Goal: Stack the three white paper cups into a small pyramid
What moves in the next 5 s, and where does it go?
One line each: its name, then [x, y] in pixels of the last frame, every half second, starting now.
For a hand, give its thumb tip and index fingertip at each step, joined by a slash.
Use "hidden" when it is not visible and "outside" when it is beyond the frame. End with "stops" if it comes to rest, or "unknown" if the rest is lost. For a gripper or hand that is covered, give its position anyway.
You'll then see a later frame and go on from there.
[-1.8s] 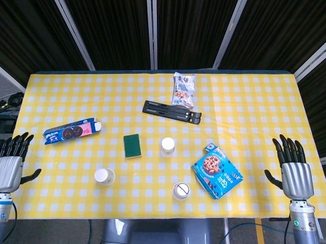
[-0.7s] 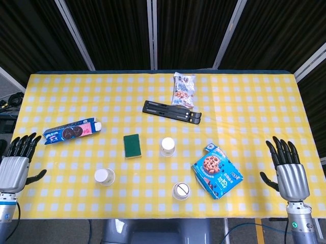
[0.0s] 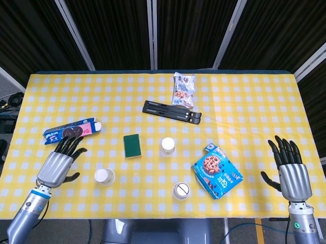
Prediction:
white paper cup: [104, 176] [104, 176] [105, 176] [113, 168] [133, 163] [149, 163] [151, 158] [150, 148] [154, 147] stops
left robot hand: [79, 173]/[86, 150] [93, 181]/[102, 162] [98, 181]/[108, 166] [106, 174]/[115, 159] [125, 169]/[135, 154] [143, 167]/[155, 153] [146, 162]/[158, 148] [144, 154]/[156, 139] [149, 153]/[159, 138] [138, 153]/[151, 130] [99, 163]/[107, 134]
right robot hand: [262, 172]/[268, 140] [263, 172]/[271, 140] [264, 171]/[273, 140] [265, 171]/[273, 139] [266, 170]/[275, 138] [268, 168]/[279, 136] [268, 169]/[278, 137] [266, 169]/[276, 137] [266, 170]/[275, 138] [264, 171]/[273, 138] [258, 173]/[264, 141]

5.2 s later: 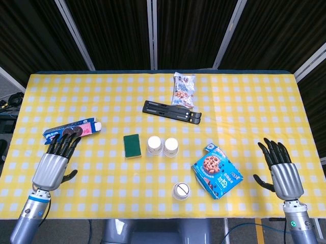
white paper cup with black line: [181, 191] [181, 191] [181, 191] [181, 191] [180, 189] [181, 188] [178, 182] [173, 166] [168, 147] [164, 142] [164, 142]
left robot hand: [76, 171]/[80, 138] [63, 175]/[64, 141] [63, 173]/[63, 139] [63, 173]/[64, 139] [64, 173]/[66, 140] [64, 173]/[65, 139] [63, 173]/[64, 139] stops
right robot hand: [254, 175]/[258, 143] [221, 185]/[214, 161] [195, 198]/[183, 176] [183, 201]/[170, 176] [183, 196]/[172, 175] [184, 195]/[175, 177] [183, 189]/[175, 173] [178, 174]/[170, 157] [171, 153]/[165, 137] [166, 148]/[160, 132] [168, 149]/[160, 124]

